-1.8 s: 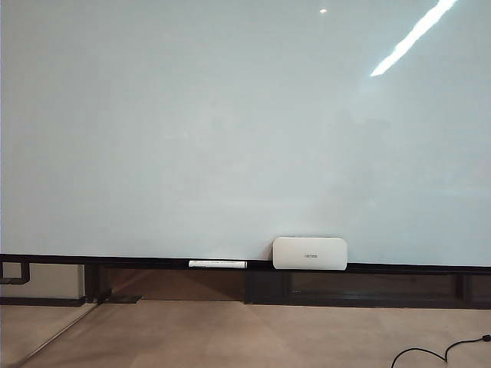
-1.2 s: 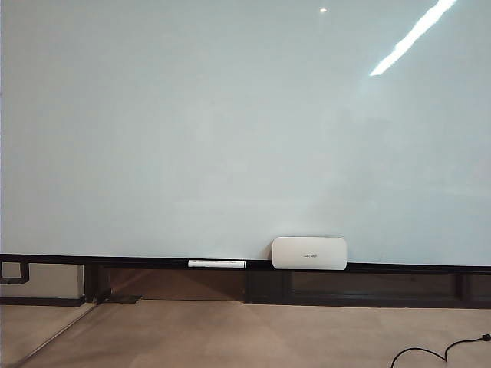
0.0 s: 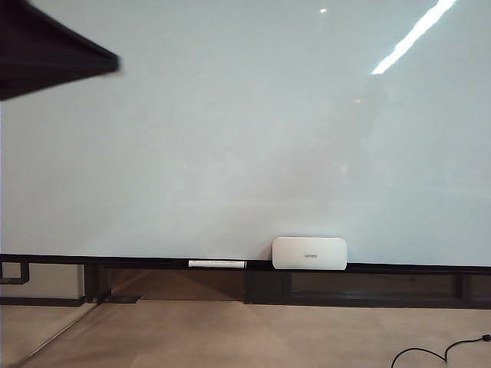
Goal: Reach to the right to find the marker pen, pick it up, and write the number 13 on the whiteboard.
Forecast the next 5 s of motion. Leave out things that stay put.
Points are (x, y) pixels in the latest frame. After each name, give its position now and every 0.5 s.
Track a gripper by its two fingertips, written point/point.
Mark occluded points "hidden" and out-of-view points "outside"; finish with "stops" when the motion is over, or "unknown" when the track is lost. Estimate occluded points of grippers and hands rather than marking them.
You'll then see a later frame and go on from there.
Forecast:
robot's left gripper: (119, 56)/(119, 56) (163, 1)/(163, 1) (152, 18)/(152, 18) (163, 38)/(163, 38) (176, 76)/(176, 76) (183, 108)/(183, 108) (194, 128)/(194, 128) stops

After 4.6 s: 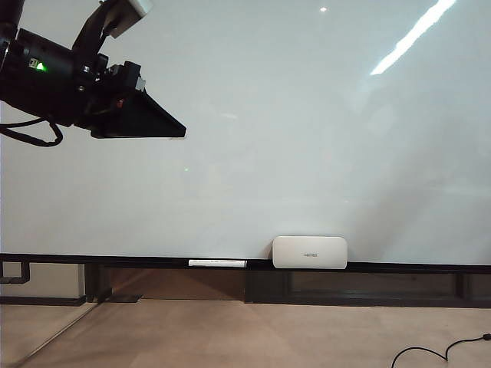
robot's left gripper: (190, 130)/(190, 130) (190, 130)/(190, 130) (190, 130)/(190, 130) (190, 130)/(190, 130) (187, 130)/(187, 130) (187, 130)/(187, 130) (187, 130)/(187, 130) (187, 130)/(187, 130) (187, 130)/(187, 130) (192, 121)/(192, 121) (182, 104)/(182, 104)

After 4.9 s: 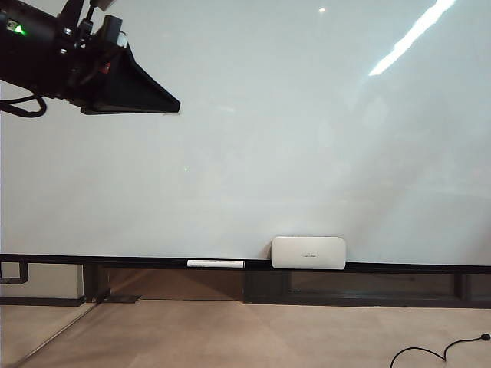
white marker pen with black tip: hidden hidden hidden (395, 83) (333, 50) (281, 26) (269, 20) (268, 10) (268, 9) stops
robot's left gripper: (184, 104)/(184, 104) (183, 78)/(183, 78) outside outside outside outside outside outside outside stops
robot's right gripper: outside outside outside (426, 81)/(432, 82) (315, 50)/(320, 53) (296, 25)/(300, 27) (278, 20)/(283, 23) (278, 2)/(283, 5) (278, 8)/(283, 10) (279, 5)/(284, 7) (280, 10)/(285, 12)

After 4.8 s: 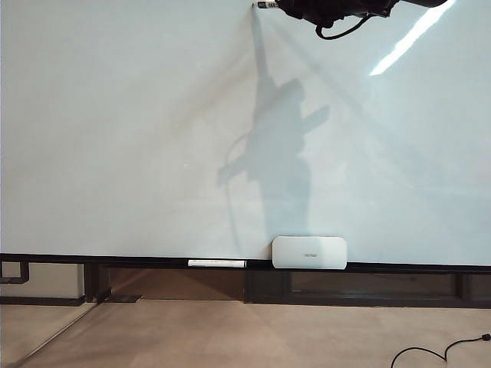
white marker pen with black tip: (272, 5) (270, 10) (268, 15) (265, 37) (264, 62) (265, 77) (276, 61) (287, 29) (286, 3) (283, 15) (286, 17)
robot's right gripper: (281, 6)/(286, 8) (279, 12)/(284, 14) (278, 19)/(283, 20) (275, 47)/(280, 49) (276, 74)/(281, 75) (276, 92)/(281, 93) (289, 91)/(295, 92) (295, 17)/(301, 19) (291, 9)/(296, 11) (291, 22)/(297, 23) (294, 27)/(300, 28)

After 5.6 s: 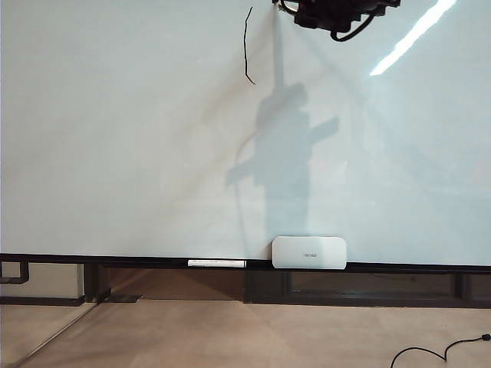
white marker pen with black tip: (290, 11) (287, 12) (287, 17) (307, 13) (310, 31) (312, 57) (312, 86) (306, 88) (298, 83) (290, 67) (285, 45)
robot's right gripper: (297, 21)/(303, 22) (293, 30)/(299, 31) (296, 32)/(301, 33) (316, 29)/(322, 29) (319, 40)/(325, 40) (321, 83)/(327, 83) (320, 109)/(325, 108) (315, 108)/(320, 108) (300, 109)/(305, 109) (285, 64)/(291, 65) (289, 56)/(294, 57)

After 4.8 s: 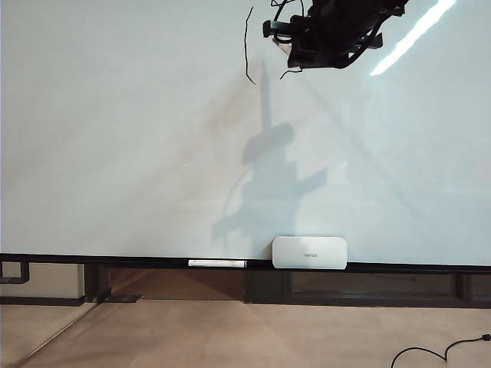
white marker pen with black tip: (286, 48) (285, 41) (287, 45) (288, 47) (293, 62) (297, 60) hidden hidden hidden hidden hidden
robot's right gripper: (289, 64)/(294, 65) (287, 60)/(293, 60) (291, 61)/(297, 62) (293, 62)/(299, 62) (294, 74)/(300, 75) (298, 74)/(304, 74) (313, 75)/(319, 75) (317, 74)/(322, 73) (320, 70)/(326, 69) (339, 13)/(346, 13) outside

